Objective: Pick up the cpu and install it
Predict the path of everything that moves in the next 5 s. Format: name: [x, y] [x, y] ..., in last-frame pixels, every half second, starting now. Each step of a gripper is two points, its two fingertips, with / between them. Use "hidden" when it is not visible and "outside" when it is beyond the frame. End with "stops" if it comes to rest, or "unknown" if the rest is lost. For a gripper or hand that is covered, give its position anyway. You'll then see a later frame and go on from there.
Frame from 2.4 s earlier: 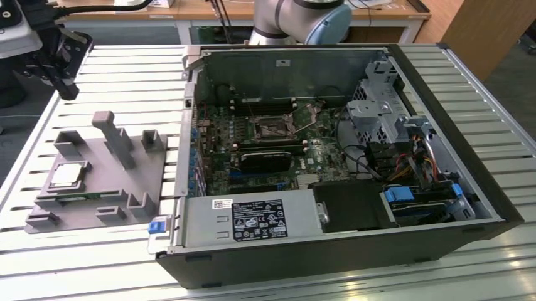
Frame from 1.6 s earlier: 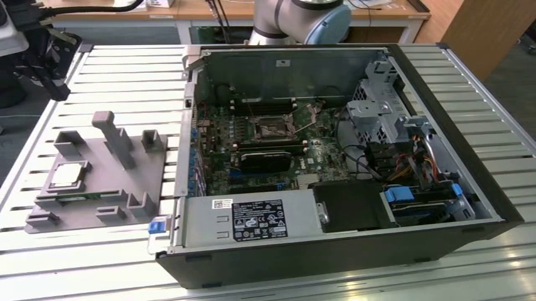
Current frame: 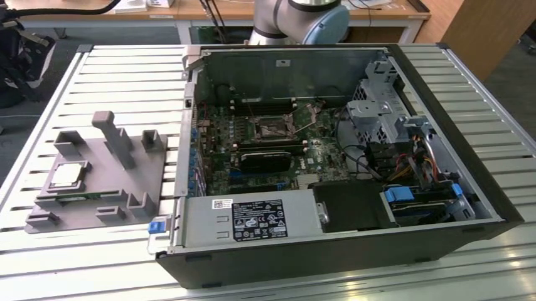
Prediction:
gripper: [46, 123]/[45, 123] [37, 124]/[37, 124] [29, 125]/[29, 125] [22, 126]/[21, 126] [16, 127]/[15, 127] [16, 128]/[16, 128] [18, 130]/[17, 130] [19, 132]/[19, 132] [20, 133]/[20, 134] stops

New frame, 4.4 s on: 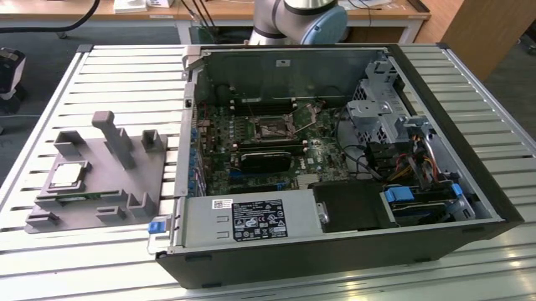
gripper: [21, 134]/[21, 134] [22, 135]/[22, 135] [27, 136]/[18, 136] [35, 136]/[10, 137] [41, 136]/[3, 136] [41, 136]/[4, 137] [42, 137]/[4, 138] [43, 138]/[5, 139] stops

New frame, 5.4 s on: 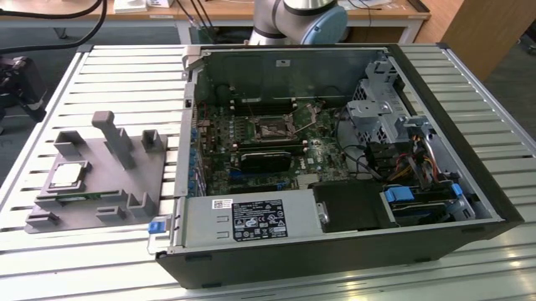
gripper: [46, 142]/[10, 143] [47, 143]/[11, 144] [48, 144]/[12, 145] [49, 145]/[13, 146] [50, 146]/[14, 147] [52, 148]/[16, 148] [53, 149]/[17, 150] [55, 153]/[19, 154] [58, 157]/[23, 158] [61, 158]/[22, 159] [62, 159]/[24, 161]

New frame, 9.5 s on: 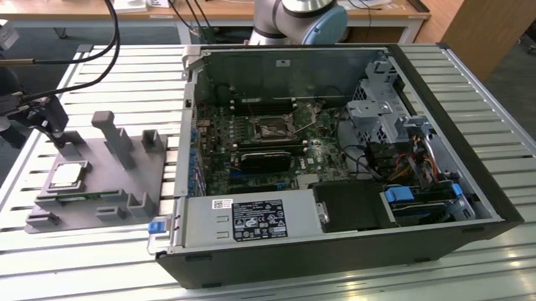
gripper: [67, 165]/[30, 166] [68, 165]/[30, 166] [68, 165]/[31, 167] [68, 166]/[31, 167] [69, 166]/[32, 167] [69, 167]/[32, 168] [69, 167]/[32, 168] [70, 167]/[33, 168] [71, 168]/[34, 169] [74, 170]/[37, 171] [75, 171]/[39, 173]

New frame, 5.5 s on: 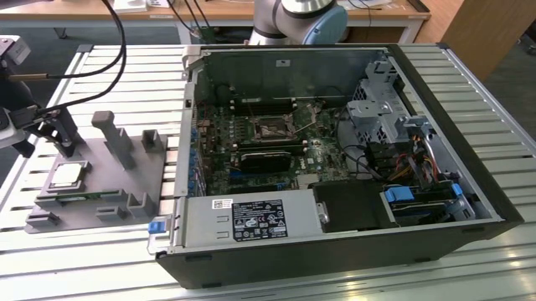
gripper: [75, 172]/[39, 174] [76, 173]/[40, 175] [77, 174]/[40, 176] [78, 176]/[42, 178] [79, 177]/[43, 180] [79, 178]/[43, 181] [80, 179]/[44, 183] [82, 182]/[47, 185] [84, 184]/[50, 187] [85, 185]/[51, 189] [87, 187]/[52, 191]

